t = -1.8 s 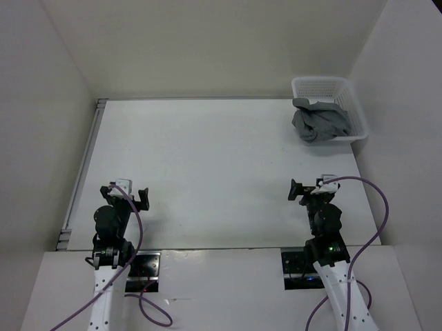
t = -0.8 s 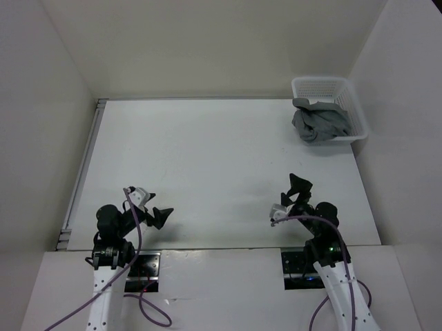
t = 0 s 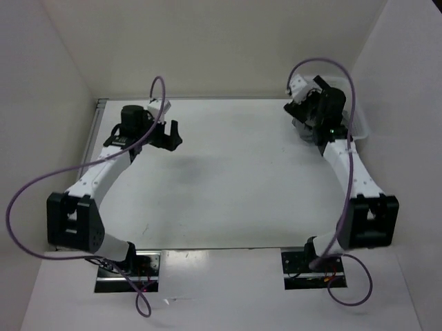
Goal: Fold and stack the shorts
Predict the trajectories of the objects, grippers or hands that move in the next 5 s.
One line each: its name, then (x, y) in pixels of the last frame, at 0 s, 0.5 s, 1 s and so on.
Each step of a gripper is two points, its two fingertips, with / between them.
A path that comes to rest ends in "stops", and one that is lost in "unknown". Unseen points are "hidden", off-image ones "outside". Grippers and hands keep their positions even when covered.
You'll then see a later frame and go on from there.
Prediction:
grey shorts: (320, 121) (320, 121) (320, 116) (254, 139) (186, 163) (171, 169) (171, 179) (170, 196) (168, 205) (180, 171) (203, 148)
robot's left gripper: (163, 133)/(181, 140) (178, 147)/(195, 153) (177, 148)/(194, 154) (162, 130)/(182, 137) (104, 126)/(129, 127) (149, 160)/(168, 164) (170, 163)/(171, 163) (167, 190)/(167, 190) (167, 199)/(167, 199) (152, 157)/(152, 157) (160, 161)/(160, 161)
robot's right gripper: (299, 104)/(319, 87) (318, 122)/(340, 119) (332, 103)/(332, 103) (296, 10)/(296, 10) (201, 99)/(217, 83) (197, 131)/(209, 113) (203, 115)/(218, 105) (162, 136)/(177, 125) (163, 171)/(165, 170) (193, 122)/(193, 122) (229, 140)/(244, 132)

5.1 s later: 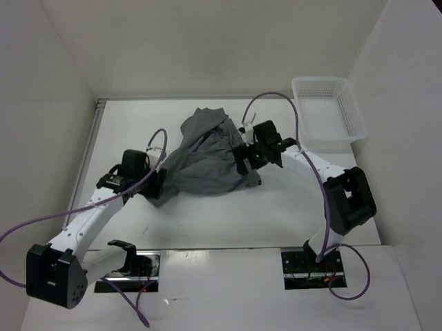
grey shorts: (207, 159) (206, 161) (205, 162) (204, 163) (204, 163) (204, 163) (203, 109) (208, 128) (212, 149) (194, 93) (195, 138)
robot's left gripper: (149, 185)/(163, 190) (143, 199)/(161, 205) (145, 204)/(162, 210) (153, 203)/(153, 203) (153, 200)/(153, 200) (152, 200)/(152, 200) (134, 114)/(134, 114) (134, 132)/(134, 132) (149, 195)/(149, 195) (104, 51)/(104, 51) (136, 178)/(144, 179)
robot's right gripper: (238, 169)/(255, 160) (240, 154)/(256, 146) (244, 173)/(257, 164) (253, 173)/(254, 172) (253, 183)/(263, 170) (261, 184)/(262, 183) (247, 85)/(247, 85) (257, 110)/(257, 110) (260, 182)/(260, 182) (243, 44)/(243, 44) (243, 160)/(243, 160)

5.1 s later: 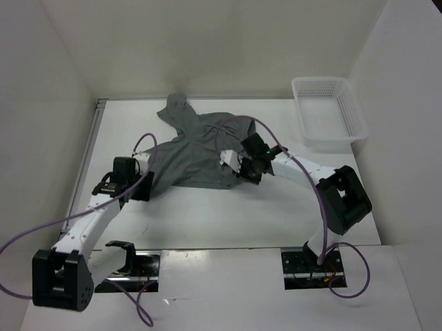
grey shorts: (197, 150) (199, 158) (208, 165) (219, 168) (220, 170) (220, 170) (219, 177) stops
robot's left gripper: (135, 190)/(149, 192) (138, 204)/(154, 207) (135, 198)/(151, 201) (139, 189)/(155, 193) (138, 194)/(154, 198) (146, 190)/(163, 196) (144, 206)/(157, 211) (157, 177)/(171, 182) (171, 136)/(184, 139) (172, 137)/(186, 140) (185, 138)/(185, 138)
robot's right gripper: (247, 179)/(247, 179) (254, 186)/(254, 186) (268, 200)/(268, 200) (282, 206)/(282, 206) (283, 198)/(278, 178) (257, 195)/(258, 185) (262, 212)/(259, 205) (240, 175)/(243, 162) (254, 137)/(264, 131) (258, 137)/(268, 131) (264, 140)/(275, 132)

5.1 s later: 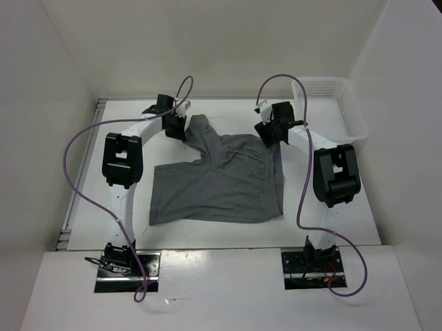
grey shorts: (219, 181) (218, 179) (218, 179) (218, 179) (218, 179) (222, 168) (220, 168) (215, 175) (214, 178) (222, 187) (227, 190)
robot's left gripper: (185, 139)/(185, 139) (164, 173)/(165, 173) (150, 121)/(165, 123) (169, 134)/(181, 137) (180, 138)/(180, 138) (172, 111)/(172, 111) (164, 129)/(164, 129) (154, 160)/(154, 160) (152, 150)/(152, 150) (164, 198)/(165, 199) (159, 215)/(169, 223)
robot's right gripper: (265, 142)/(276, 135) (266, 150)/(276, 142) (263, 141)/(273, 132) (267, 141)/(276, 132) (270, 149)/(274, 144) (272, 122)/(272, 122) (264, 132)/(264, 132) (268, 155)/(268, 155) (273, 148)/(273, 148) (283, 177)/(283, 177) (291, 192)/(291, 179)

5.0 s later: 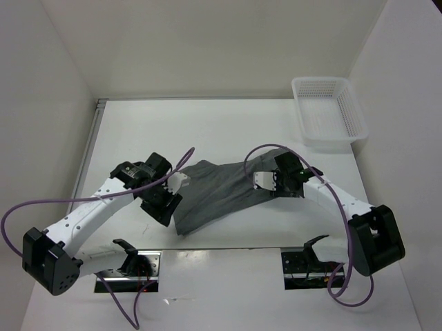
grey shorts: (227, 190) (224, 189) (224, 180) (221, 170) (220, 168) (220, 168) (220, 168) (222, 167) (238, 160) (226, 160) (221, 161)
robot's left gripper: (159, 217)/(169, 225) (157, 178)/(170, 182) (169, 173)/(171, 174) (162, 150)/(169, 151) (151, 155)/(163, 158) (160, 188)/(170, 191) (160, 189)/(170, 192) (161, 178)/(172, 181) (177, 164)/(188, 168) (193, 162)/(197, 164) (194, 162)/(197, 164)
robot's right gripper: (291, 191)/(291, 179) (277, 169)/(278, 161) (281, 190)/(281, 188) (267, 177)/(271, 163) (263, 163)/(280, 159) (276, 168)/(293, 170) (275, 174)/(284, 177) (280, 172)/(280, 172) (294, 152)/(294, 152) (247, 144)/(247, 144) (220, 151)/(220, 151)

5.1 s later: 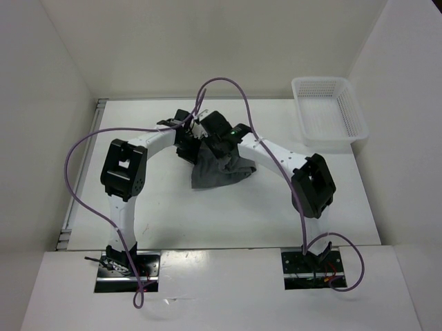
grey shorts: (221, 161) (218, 160) (218, 160) (218, 160) (218, 160) (217, 159) (213, 162) (207, 170) (208, 170) (208, 169) (212, 160)
robot's left gripper: (194, 162)/(197, 164) (177, 157)/(187, 159) (174, 141)/(186, 144) (193, 170)/(203, 174) (200, 169)/(209, 172) (207, 172)/(207, 172) (197, 177)/(197, 177) (190, 195)/(193, 195) (172, 164)/(181, 163) (179, 167)/(187, 167) (191, 144)/(195, 144)
robot's right gripper: (219, 152)/(219, 152) (190, 171)/(198, 162) (213, 162)/(220, 153) (245, 166)/(253, 158) (245, 181)/(253, 172) (242, 176)/(252, 169) (246, 171)/(246, 171) (242, 173)/(242, 173) (244, 173)/(244, 173) (245, 175)/(245, 175) (242, 179)/(242, 178)

